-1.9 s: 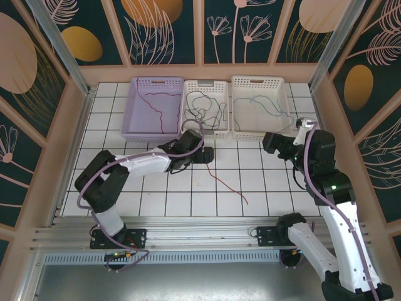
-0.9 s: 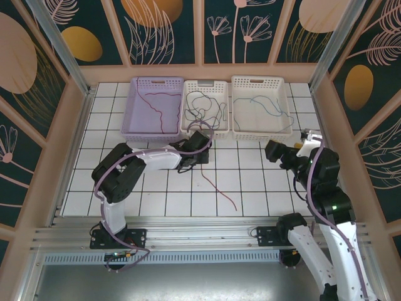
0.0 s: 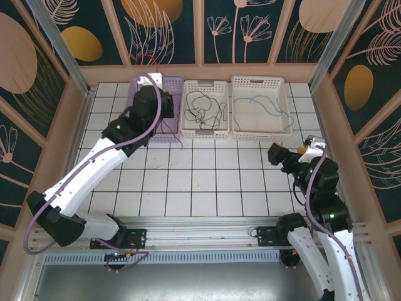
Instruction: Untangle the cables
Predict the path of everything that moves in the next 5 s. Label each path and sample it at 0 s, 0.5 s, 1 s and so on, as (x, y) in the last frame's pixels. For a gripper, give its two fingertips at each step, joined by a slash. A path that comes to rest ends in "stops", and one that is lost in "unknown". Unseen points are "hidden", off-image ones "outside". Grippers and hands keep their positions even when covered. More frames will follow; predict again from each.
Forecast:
red cable: (158, 100) (133, 70) (146, 84) (153, 97) (157, 105) (157, 110) (158, 112) stops
robot's left gripper: (164, 94)/(164, 94) (137, 67)/(137, 67) (143, 71)/(143, 71) (150, 102)/(150, 102) (156, 112)/(156, 112) (154, 115)/(154, 115) (160, 118)/(160, 118) (157, 110)/(164, 110) (148, 100)/(169, 97) (136, 117)/(158, 113) (137, 116)/(159, 112)
robot's right gripper: (275, 143)/(297, 148) (275, 144)/(298, 148) (276, 144)/(298, 149) (276, 145)/(298, 149) (276, 144)/(298, 149) (276, 144)/(298, 149) (276, 144)/(298, 149) (276, 144)/(298, 149) (271, 140)/(294, 146) (271, 126)/(292, 136) (271, 120)/(288, 130)

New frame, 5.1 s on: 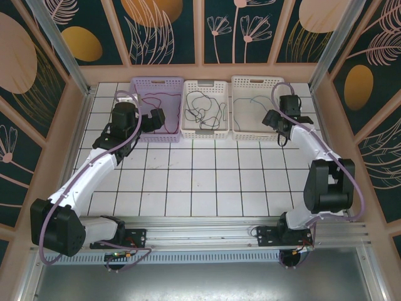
teal cable: (278, 111) (277, 111) (276, 110) (276, 110) (276, 110) (276, 110) (276, 110) (275, 109) (274, 108) (271, 107) (258, 106)
robot's right gripper: (270, 120)/(287, 130) (269, 123)/(285, 132) (269, 120)/(280, 126) (271, 122)/(275, 124) (281, 106)/(293, 115) (288, 110)/(300, 119) (286, 113)/(296, 122) (284, 112)/(291, 119) (286, 115)/(286, 115) (278, 113)/(278, 113) (258, 110)/(258, 111)

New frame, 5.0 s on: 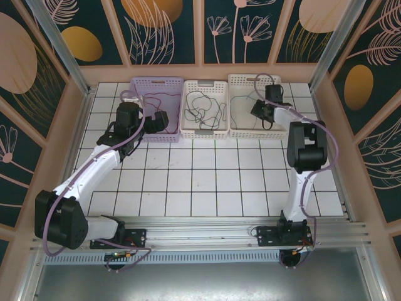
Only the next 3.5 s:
robot's left gripper: (142, 119)/(163, 115) (143, 118)/(164, 115) (142, 118)/(163, 115) (130, 127)/(152, 124) (120, 132)/(143, 128) (109, 138)/(132, 132) (102, 143)/(124, 136) (102, 141)/(124, 134)
robot's right gripper: (257, 111)/(258, 111) (257, 101)/(266, 106) (264, 97)/(277, 103) (271, 118)/(293, 124) (282, 129)/(302, 137) (276, 126)/(297, 130) (271, 138)/(292, 142) (275, 135)/(296, 140)

